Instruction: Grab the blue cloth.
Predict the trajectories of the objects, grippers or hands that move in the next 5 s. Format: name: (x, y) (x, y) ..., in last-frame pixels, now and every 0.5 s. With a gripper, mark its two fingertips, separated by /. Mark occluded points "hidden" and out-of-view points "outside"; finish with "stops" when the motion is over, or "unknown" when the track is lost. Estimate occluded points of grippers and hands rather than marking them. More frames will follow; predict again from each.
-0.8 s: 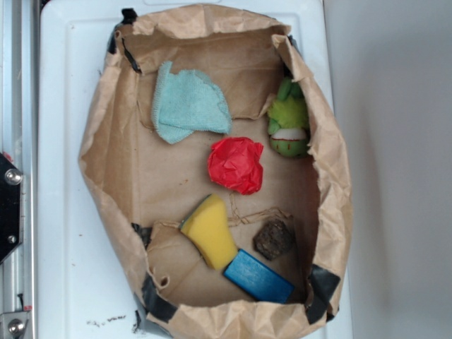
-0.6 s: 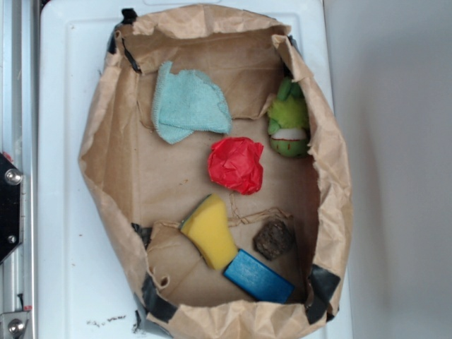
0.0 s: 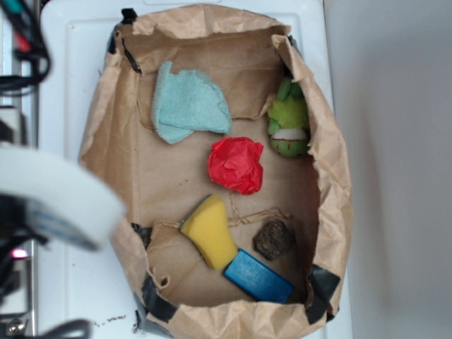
black robot gripper: outside (182, 81)/(174, 215) (193, 80)/(192, 199) (190, 83)/(196, 187) (186, 86)/(194, 185) (173, 72)/(171, 175) (167, 67)/(159, 168) (163, 67)/(154, 163) (162, 72)/(151, 164) (171, 81)/(164, 170) (187, 85)/(181, 172)

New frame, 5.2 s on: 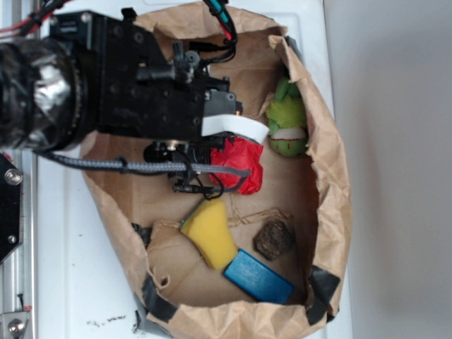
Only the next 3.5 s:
light blue cloth: (189, 104) (192, 105) (196, 109) (199, 115) (199, 114) (200, 114) (203, 119) (207, 119)
crumpled red paper: (236, 165) (235, 166) (236, 165) (240, 160) (240, 160) (241, 154) (237, 125) hidden
black robot gripper: (194, 87)/(187, 173) (200, 92)/(189, 172) (202, 112)/(196, 150) (201, 126)/(199, 134) (201, 125)/(200, 132) (203, 123)/(201, 132) (206, 124)/(206, 133) (210, 123)/(210, 133)

